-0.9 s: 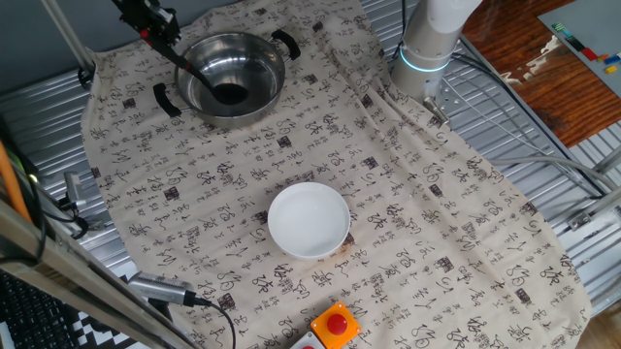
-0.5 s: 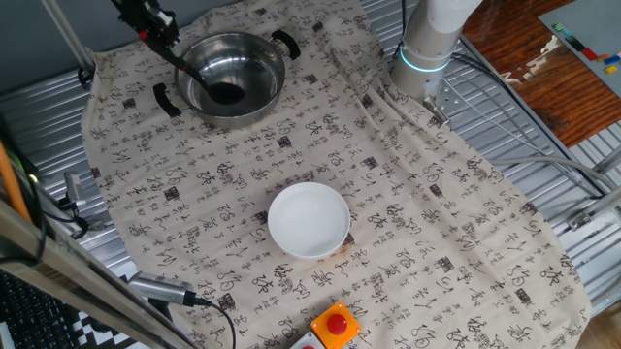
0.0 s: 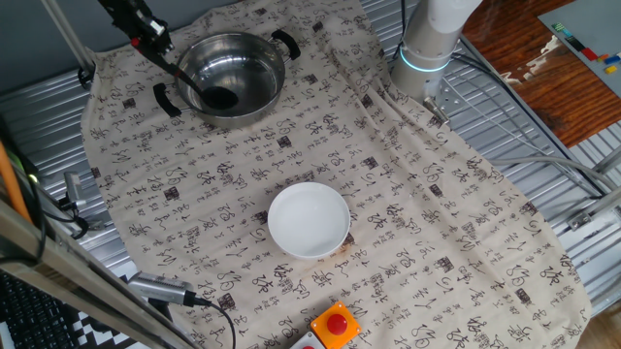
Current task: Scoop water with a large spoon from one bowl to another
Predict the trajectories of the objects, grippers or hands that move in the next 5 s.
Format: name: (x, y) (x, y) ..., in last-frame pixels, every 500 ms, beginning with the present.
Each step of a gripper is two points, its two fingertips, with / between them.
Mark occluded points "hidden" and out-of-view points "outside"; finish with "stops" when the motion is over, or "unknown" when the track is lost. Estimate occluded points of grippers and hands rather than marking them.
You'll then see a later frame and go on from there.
black ladle with red accents: (190, 80) (192, 79) (194, 77) (195, 75) (195, 74) (199, 73) (202, 73) (201, 73) (203, 73) (214, 70) (221, 69)
gripper: (170, 61)/(164, 58) (174, 58)/(168, 55) (175, 52)/(169, 50) (174, 53)/(168, 50) (177, 56)/(170, 53) (185, 56)/(178, 53) (186, 56)/(179, 53) (188, 56)/(181, 53) (190, 55)/(183, 53) (205, 54)/(198, 51) (208, 54)/(201, 52)

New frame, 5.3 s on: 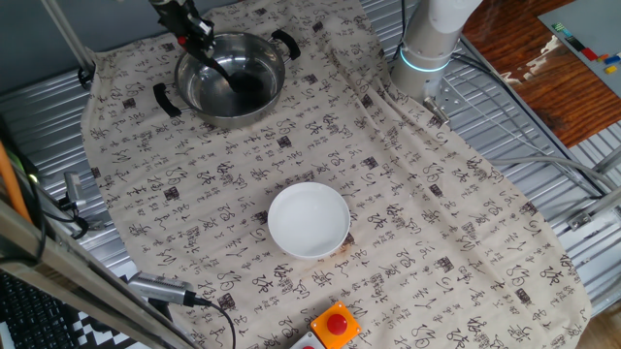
black ladle with red accents: (223, 69) (222, 72) (225, 94) stops
gripper: (209, 55)/(202, 53) (209, 57)/(202, 54) (209, 58)/(198, 54) (210, 58)/(196, 53) (202, 65)/(201, 65) (198, 71)/(198, 71) (202, 75)/(202, 75) (221, 98)/(221, 98) (225, 104)/(225, 104) (238, 119)/(238, 119) (240, 123)/(240, 123)

